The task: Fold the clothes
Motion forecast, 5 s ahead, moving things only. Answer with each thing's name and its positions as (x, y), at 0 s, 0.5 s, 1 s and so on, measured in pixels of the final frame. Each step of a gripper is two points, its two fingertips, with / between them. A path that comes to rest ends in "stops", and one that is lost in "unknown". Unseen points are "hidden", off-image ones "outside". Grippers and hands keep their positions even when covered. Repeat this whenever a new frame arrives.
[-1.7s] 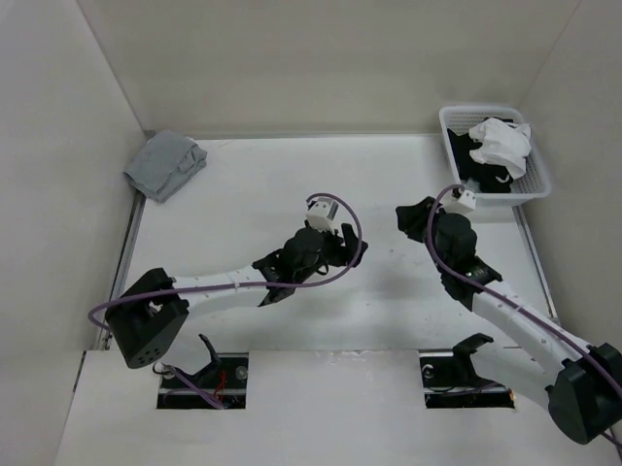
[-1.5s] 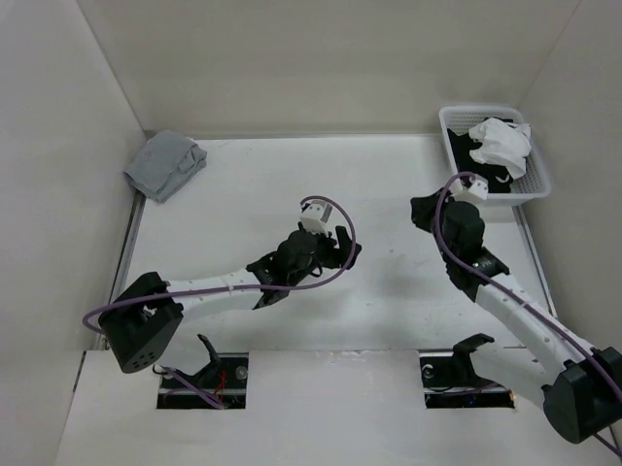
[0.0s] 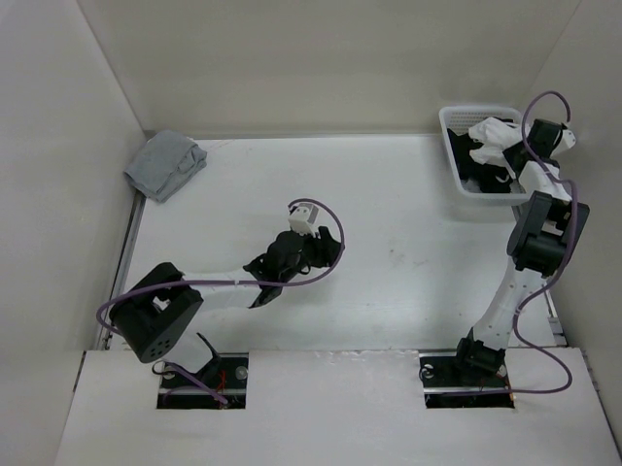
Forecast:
white tank top: (500, 144) (487, 129) (429, 167) (351, 227) (327, 247) (333, 254) (337, 258) stops
robot's left gripper: (328, 242)/(343, 245) (329, 242)/(344, 245) (286, 206)/(301, 203) (265, 245)/(278, 239) (267, 273)/(283, 270) (273, 261)/(291, 258) (338, 176)/(355, 177) (340, 203)/(353, 207) (342, 205)/(358, 209) (350, 199)/(364, 201) (353, 206)/(366, 209)
robot's right gripper: (511, 155)/(512, 156) (515, 130)/(515, 130) (400, 150)/(401, 151) (353, 270)/(355, 270) (354, 291)/(364, 292) (360, 291)/(360, 291) (370, 301)/(378, 303) (370, 304)/(377, 306) (368, 305)/(376, 306) stops

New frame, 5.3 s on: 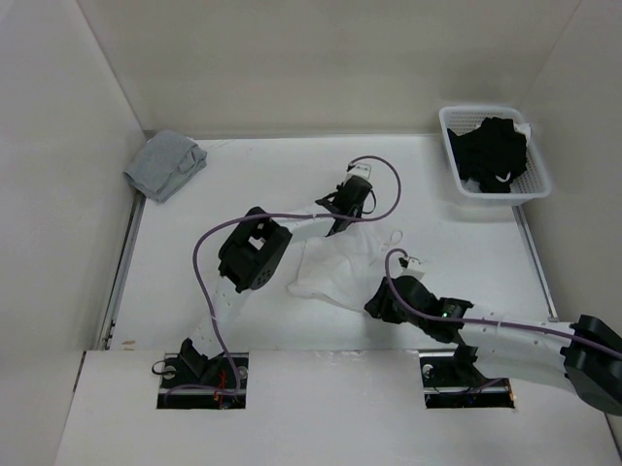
white tank top: (337, 258) (337, 213) (329, 154) (324, 154) (326, 212) (327, 253) (325, 255) (325, 255) (325, 255) (325, 254) (327, 248)
robot's left gripper: (351, 209)/(356, 210) (327, 188)/(330, 188) (254, 63)/(258, 62) (247, 215)/(252, 211) (237, 269)/(246, 262) (254, 289)/(265, 285) (250, 278)/(253, 276) (235, 270)/(239, 266) (253, 287)/(265, 283) (244, 285)/(257, 279) (249, 282)/(251, 281)
robot's right gripper: (366, 307)/(374, 308) (369, 268)/(369, 268) (402, 76)/(402, 76) (357, 245)/(357, 245) (356, 312)/(364, 310) (372, 306)/(377, 306) (372, 313)/(380, 315) (366, 312)/(375, 316) (374, 307)/(384, 311) (376, 293)/(384, 296) (380, 272)/(380, 272)

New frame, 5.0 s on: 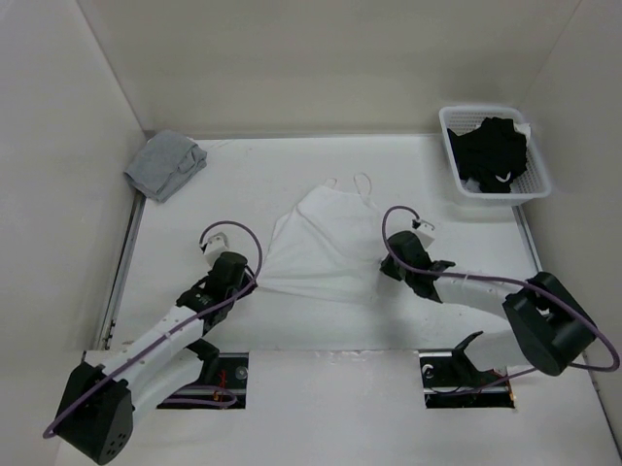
white tank top: (327, 248) (326, 247) (326, 246) (322, 242) (325, 243) (399, 280) (389, 262) (327, 203) (304, 200) (300, 227) (297, 248)
robot's left gripper: (247, 278)/(250, 277) (252, 284)/(255, 282) (255, 279)/(258, 277) (255, 278)/(258, 277) (202, 192)/(205, 191) (225, 169)/(228, 168) (302, 223)/(308, 222) (240, 186)/(246, 183) (262, 256)/(271, 253) (288, 221)/(298, 220) (288, 217)/(298, 216)
robot's right gripper: (383, 262)/(383, 262) (369, 274)/(378, 278) (374, 290)/(379, 293) (374, 290)/(374, 290) (415, 229)/(415, 229) (406, 190)/(406, 190) (384, 161)/(384, 161) (364, 170)/(364, 170) (348, 308)/(348, 308) (348, 290)/(353, 289) (352, 289)/(356, 288)

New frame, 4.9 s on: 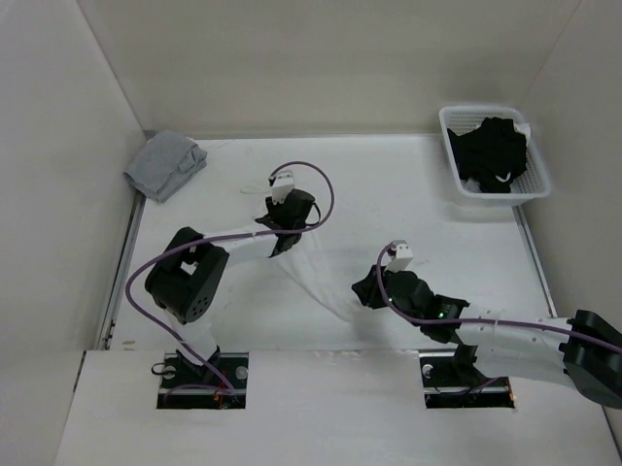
white tank top: (297, 248) (297, 248) (297, 248) (297, 248) (297, 248) (297, 248) (297, 248) (293, 251) (285, 257) (285, 256) (290, 247)
robot's left gripper: (283, 218)/(294, 215) (286, 221)/(295, 220) (285, 224)/(289, 223) (261, 253)/(265, 251) (248, 279)/(257, 273) (263, 271)/(269, 264) (271, 268)/(273, 265) (259, 258)/(261, 256) (238, 280)/(240, 278) (237, 269)/(238, 267) (187, 186)/(188, 185)
robot's right gripper: (353, 285)/(357, 285) (351, 289)/(356, 288) (352, 288)/(356, 288) (351, 293)/(358, 292) (347, 292)/(355, 291) (341, 291)/(350, 290) (341, 291)/(350, 290) (349, 292)/(358, 292) (350, 311)/(359, 312) (359, 291)/(359, 291) (422, 206)/(422, 206)

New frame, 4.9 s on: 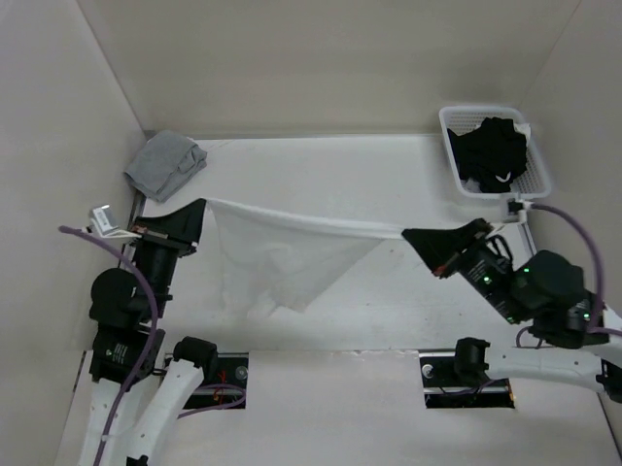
white tank top: (286, 251) (306, 231) (318, 173) (318, 161) (316, 211) (313, 260) (312, 254) stops
robot's left gripper: (202, 199)/(203, 198) (212, 174)/(214, 173) (225, 120)/(227, 118) (241, 212)/(242, 211) (245, 273)/(246, 271) (242, 240)/(243, 238) (245, 215)/(249, 208) (234, 251)/(241, 244) (240, 276)/(249, 268) (242, 276)/(250, 269) (246, 272)/(250, 269)
robot's right gripper: (403, 228)/(403, 228) (400, 178)/(400, 178) (397, 116)/(397, 116) (387, 227)/(387, 227) (369, 311)/(369, 311) (382, 242)/(382, 242) (374, 214)/(381, 219) (370, 267)/(375, 268) (370, 278)/(377, 280) (370, 277)/(375, 279) (369, 275)/(370, 275)

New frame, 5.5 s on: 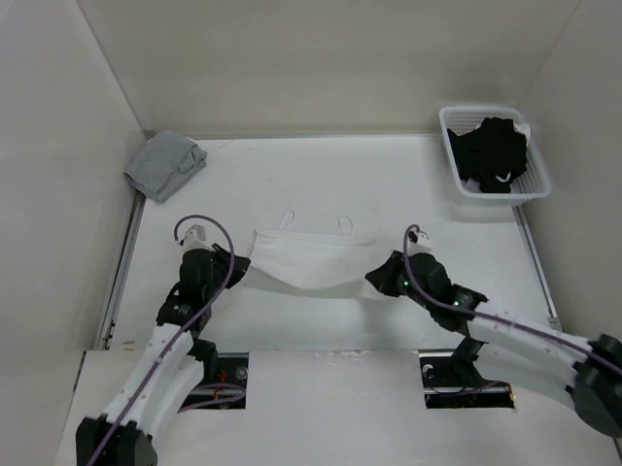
white tank top: (313, 259) (317, 275) (320, 283) (321, 265) (321, 270) (322, 276) stops
robot's left gripper: (246, 260)/(248, 259) (221, 255)/(223, 254) (249, 253)/(251, 251) (255, 224)/(256, 222) (249, 259)/(250, 258) (242, 282)/(247, 278) (279, 263)/(285, 260) (268, 269)/(274, 265) (262, 256)/(267, 251) (316, 279)/(322, 278) (316, 295)/(322, 294)
robot's right gripper: (367, 275)/(367, 275) (383, 297)/(383, 297) (393, 258)/(393, 258) (387, 234)/(387, 234) (386, 274)/(386, 274) (384, 298)/(386, 299) (379, 284)/(379, 284) (381, 270)/(381, 270) (380, 259)/(389, 264) (382, 281)/(394, 288) (376, 284)/(383, 288)

